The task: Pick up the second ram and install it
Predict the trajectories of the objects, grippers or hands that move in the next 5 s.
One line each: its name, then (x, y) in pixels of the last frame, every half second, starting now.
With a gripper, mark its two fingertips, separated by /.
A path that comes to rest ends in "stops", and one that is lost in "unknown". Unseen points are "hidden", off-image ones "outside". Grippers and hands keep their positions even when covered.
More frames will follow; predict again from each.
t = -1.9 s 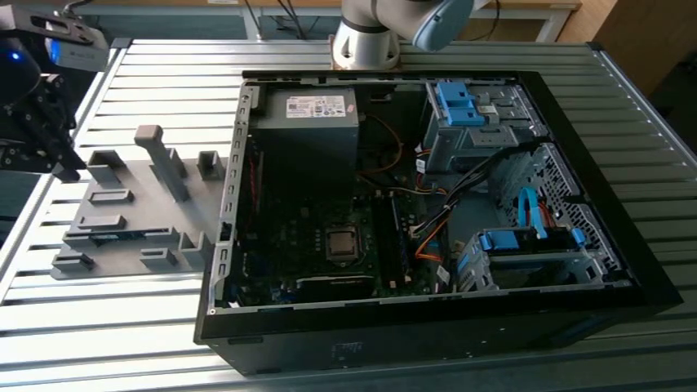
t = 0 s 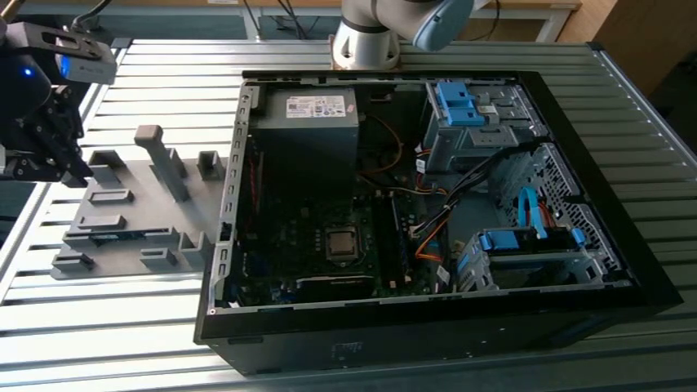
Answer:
gripper: (85, 177)/(81, 186) (86, 178)/(81, 187) (86, 180)/(82, 189) (87, 181)/(82, 190) (88, 187)/(84, 196) (91, 192)/(87, 201) (94, 191)/(90, 200) (96, 194)/(92, 203) (99, 196)/(95, 209) (102, 200)/(97, 214) (105, 204)/(100, 218)

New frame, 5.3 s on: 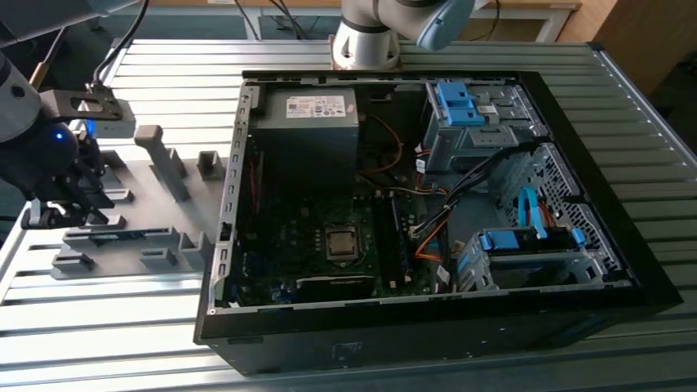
gripper: (106, 207)/(101, 221) (107, 208)/(102, 222) (107, 208)/(102, 222) (107, 209)/(102, 223) (109, 212)/(104, 226) (109, 213)/(105, 227) (110, 215)/(106, 229) (110, 215)/(106, 229) (110, 217)/(106, 231) (113, 221)/(108, 235) (115, 223)/(110, 237)

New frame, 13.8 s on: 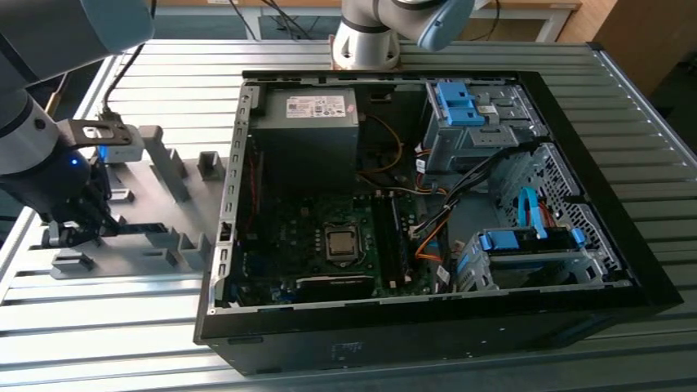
green RAM stick: (115, 230) (115, 229) (114, 229) (114, 228) (113, 228) (112, 226) (111, 225) (110, 223) (109, 222) stops
gripper: (112, 230)/(111, 233) (111, 229)/(110, 231) (111, 228)/(110, 231) (110, 228)/(109, 231) (109, 227)/(108, 230) (109, 226)/(108, 229) (108, 225)/(107, 228) (106, 224)/(106, 227) (105, 222)/(104, 225) stops

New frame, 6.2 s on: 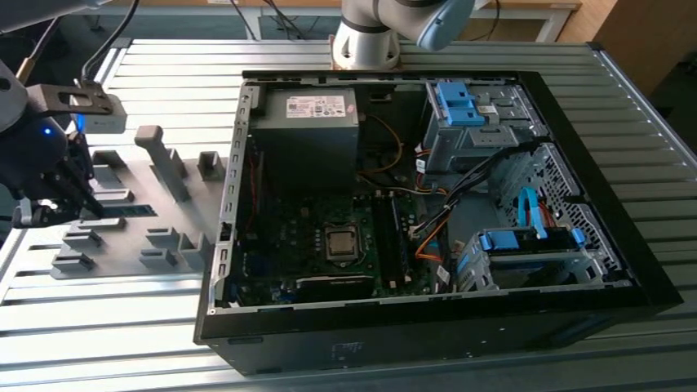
green RAM stick: (101, 212) (101, 212) (101, 212) (100, 211) (98, 209) (96, 205) (93, 202) (89, 197) (85, 193) (82, 189) (78, 185)
gripper: (96, 213)/(95, 216) (96, 213)/(95, 216) (95, 213)/(94, 216) (94, 212)/(93, 215) (93, 210)/(92, 213) (90, 207)/(89, 210) (87, 204)/(86, 207) (84, 201)/(83, 204) (78, 195)/(77, 198) (75, 192)/(74, 195) (71, 188)/(70, 191)

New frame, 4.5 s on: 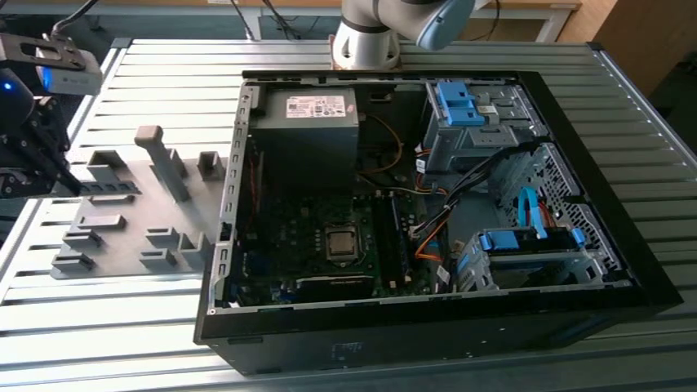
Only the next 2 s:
green RAM stick: (82, 189) (78, 185) (74, 180) (70, 176) (66, 172)
gripper: (75, 192)/(74, 195) (71, 188)/(70, 191) (67, 183)/(65, 186) (63, 179)/(62, 183) (58, 175)/(57, 178)

